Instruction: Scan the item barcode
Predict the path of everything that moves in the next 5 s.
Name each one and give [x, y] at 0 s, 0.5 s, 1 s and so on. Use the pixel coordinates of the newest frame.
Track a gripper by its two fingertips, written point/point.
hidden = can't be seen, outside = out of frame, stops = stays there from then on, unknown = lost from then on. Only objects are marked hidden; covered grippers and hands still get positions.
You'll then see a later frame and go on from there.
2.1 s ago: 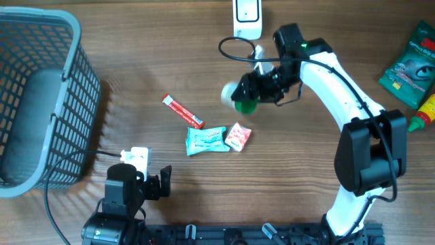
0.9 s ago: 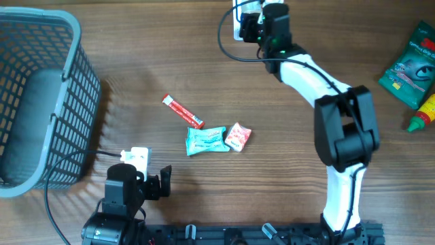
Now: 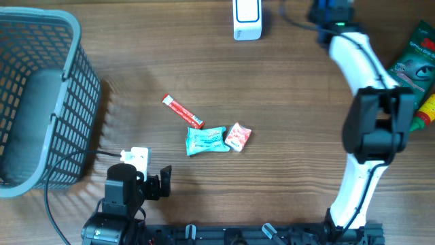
small pink tissue pack: [238, 137] [238, 137] [238, 137] [238, 137] [238, 137] [237, 138] [235, 141] [234, 142] [233, 143] [233, 142] [249, 135]
robot's right gripper: [324, 4]/[344, 11] [411, 43]/[428, 57] [430, 54]/outside [371, 7]/[382, 39] [240, 101]/[264, 93] [237, 127]/[255, 116] [234, 138]/[248, 128] [232, 140]/[240, 135] [229, 138]/[242, 131] [236, 136]/[237, 136] [266, 126]/[269, 128]

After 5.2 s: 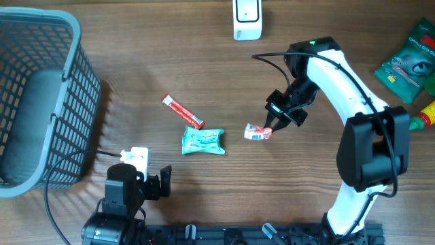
small pink tissue pack: [258, 132] [253, 121] [248, 110] [267, 92] [272, 69] [257, 39] [242, 8] hidden hidden [395, 47] hidden
robot's right gripper: [264, 131]/[266, 133] [260, 129]/[262, 131] [254, 108]/[256, 109] [263, 108]/[265, 108] [278, 85]/[280, 85] [263, 51]/[265, 51] outside outside outside [391, 30]/[402, 40] outside/[405, 19]

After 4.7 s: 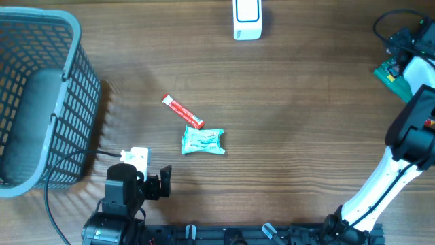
teal wipes packet: [203, 141] [203, 141] [203, 141] [203, 141] [203, 139] [203, 135] [203, 135] [204, 135] [204, 136] [216, 134] [215, 136]
robot's right gripper: [397, 37]/[418, 58] outside/[357, 23] [219, 110]/[245, 117] [215, 146]/[216, 146] [205, 154]/[206, 154] [216, 142]/[217, 142] [209, 128]/[210, 128] [208, 130]/[209, 130] [213, 139]/[214, 139] [217, 110]/[221, 111] [182, 132]/[194, 131]

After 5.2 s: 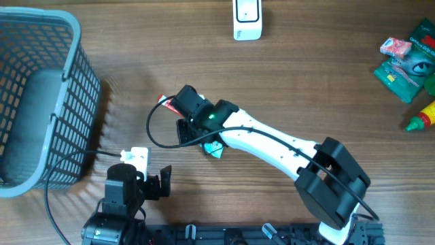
teal wipes packet: [215, 136] [216, 137] [216, 137] [217, 137] [218, 134] [219, 132] [222, 126] [219, 125] [215, 131] stops
robot's right gripper: [182, 137]/[193, 136] [205, 154]/[207, 154] [208, 146]/[221, 141] [210, 147]/[228, 132] [206, 151]/[219, 137] [207, 151]/[220, 136] [222, 139]/[222, 139] [224, 112]/[224, 112] [214, 129]/[230, 121] [203, 140]/[220, 126] [203, 141]/[215, 130]

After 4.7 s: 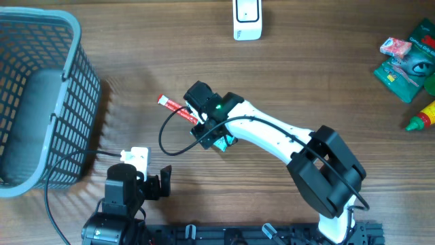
teal wipes packet: [215, 131] [215, 131] hidden hidden hidden [220, 115] [221, 113] [221, 110] [224, 112] [236, 136] [242, 101]
robot's right gripper: [201, 139]/[217, 126] [205, 143]/[220, 129] [218, 141]/[233, 128] [220, 139]/[235, 123] [227, 129]/[231, 125] [209, 131]/[213, 129] [217, 96]/[218, 97] [217, 91]/[217, 93] [222, 104]/[222, 107] [236, 132]/[237, 133] [239, 107]/[242, 103]

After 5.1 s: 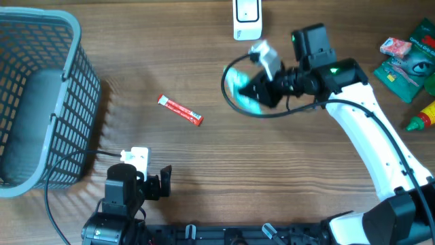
teal wipes packet: [243, 91] [251, 33] [245, 10] hidden [390, 83] [398, 93] [403, 99] stops
robot's right gripper: [240, 87]/[243, 84] [247, 31]/[252, 28] [243, 7]/[248, 4] [275, 17]/[280, 16] [369, 68]/[373, 69] [403, 83]/[411, 89] [356, 32]/[382, 54] [203, 82]/[225, 73] [165, 121]/[176, 106] [171, 108]/[180, 96] [175, 105]/[175, 104]

